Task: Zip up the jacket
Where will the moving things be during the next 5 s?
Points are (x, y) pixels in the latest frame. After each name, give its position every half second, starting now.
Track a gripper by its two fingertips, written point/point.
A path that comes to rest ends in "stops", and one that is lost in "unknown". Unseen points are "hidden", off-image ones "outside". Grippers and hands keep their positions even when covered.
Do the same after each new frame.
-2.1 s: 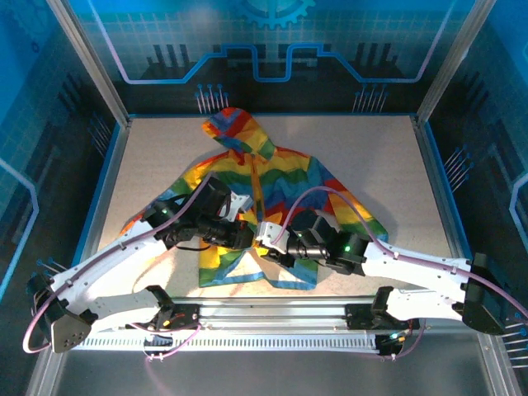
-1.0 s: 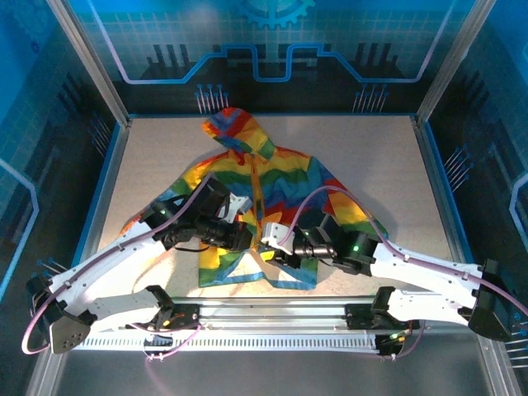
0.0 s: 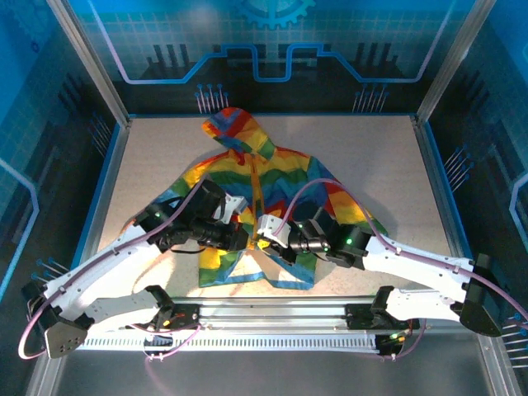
robot's left gripper: (248, 243)/(248, 243) (247, 245)/(247, 245) (245, 245)/(245, 245) (245, 247)/(245, 247) (244, 250)/(244, 250) (240, 252)/(241, 252) (236, 249)/(236, 249) (239, 244)/(239, 244) stops
robot's right gripper: (261, 243)/(261, 242) (259, 246)/(259, 246) (262, 238)/(262, 237) (262, 238)/(262, 237) (261, 233)/(261, 233) (263, 223)/(263, 222) (260, 207)/(260, 207) (256, 197)/(256, 197) (258, 182)/(258, 181) (260, 166)/(260, 165) (262, 144)/(263, 143)

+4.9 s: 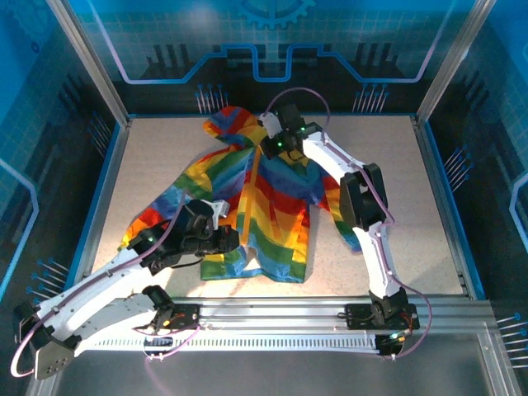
robot's left gripper: (240, 240)/(240, 240) (239, 240)/(239, 240) (239, 249)/(239, 249) (243, 253)/(243, 253) (232, 252)/(240, 250) (206, 221)/(221, 220) (189, 188)/(218, 191) (171, 192)/(200, 190) (167, 201)/(196, 198) (169, 188)/(197, 187) (165, 183)/(193, 181)
robot's right gripper: (263, 148)/(263, 147) (267, 130)/(268, 130) (273, 126)/(273, 126) (273, 125)/(273, 125) (273, 128)/(281, 126) (290, 136)/(299, 132) (316, 183)/(329, 176) (344, 199)/(374, 193) (355, 202)/(386, 201) (357, 193)/(386, 194) (350, 188)/(378, 187)

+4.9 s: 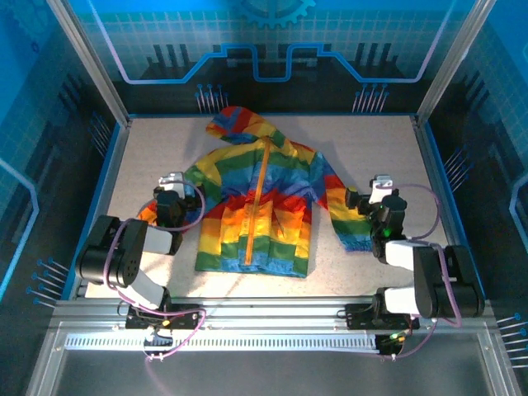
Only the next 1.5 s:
robot's right gripper: (353, 186)/(381, 185) (341, 181)/(368, 177) stops

